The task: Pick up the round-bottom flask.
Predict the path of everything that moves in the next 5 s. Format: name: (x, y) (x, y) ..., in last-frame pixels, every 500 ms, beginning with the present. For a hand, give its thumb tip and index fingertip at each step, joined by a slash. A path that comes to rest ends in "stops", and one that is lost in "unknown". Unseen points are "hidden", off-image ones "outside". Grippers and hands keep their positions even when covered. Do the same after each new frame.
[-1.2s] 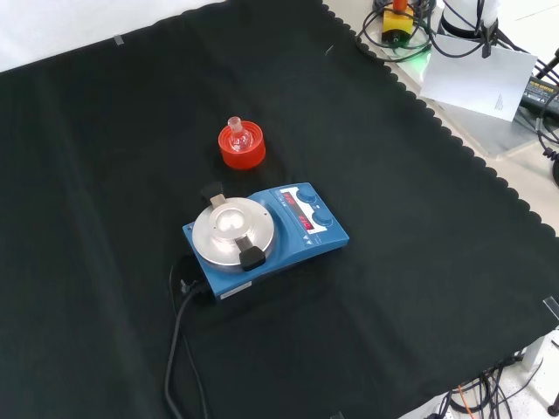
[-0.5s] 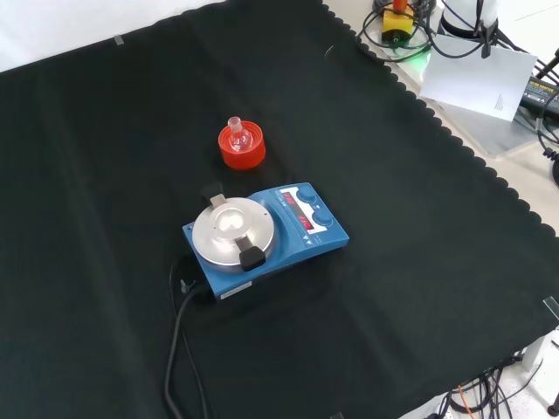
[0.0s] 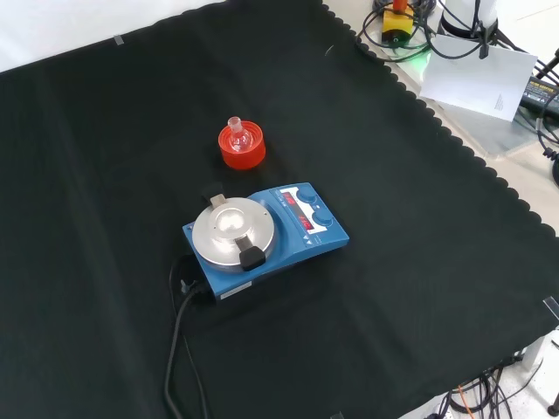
white and black robot hand: outside outside (239, 24)/(195, 21) (245, 43)/(201, 39) (251, 65)/(209, 61) (255, 85)/(213, 81) (254, 100)/(213, 97) (255, 113)/(214, 111) (254, 118)/(217, 116) (252, 123)/(219, 120) (251, 127)/(221, 124)

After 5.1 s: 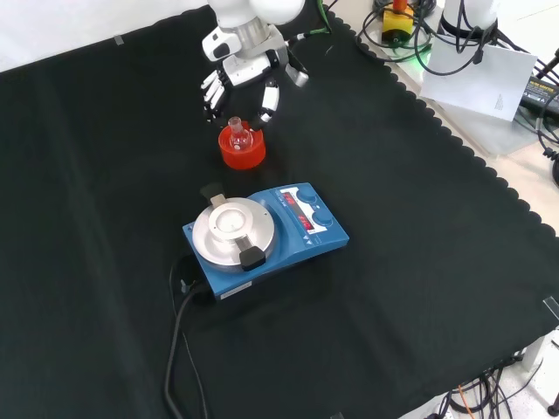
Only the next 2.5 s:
clear glass round-bottom flask: (239, 137) (239, 137) (241, 136) (239, 132) (236, 126) (234, 120)
white and black robot hand: (251, 127)/(222, 125) (250, 129)/(223, 126) (248, 129)/(226, 124) (248, 124)/(226, 119) (247, 119)/(226, 113) (246, 114)/(225, 107)

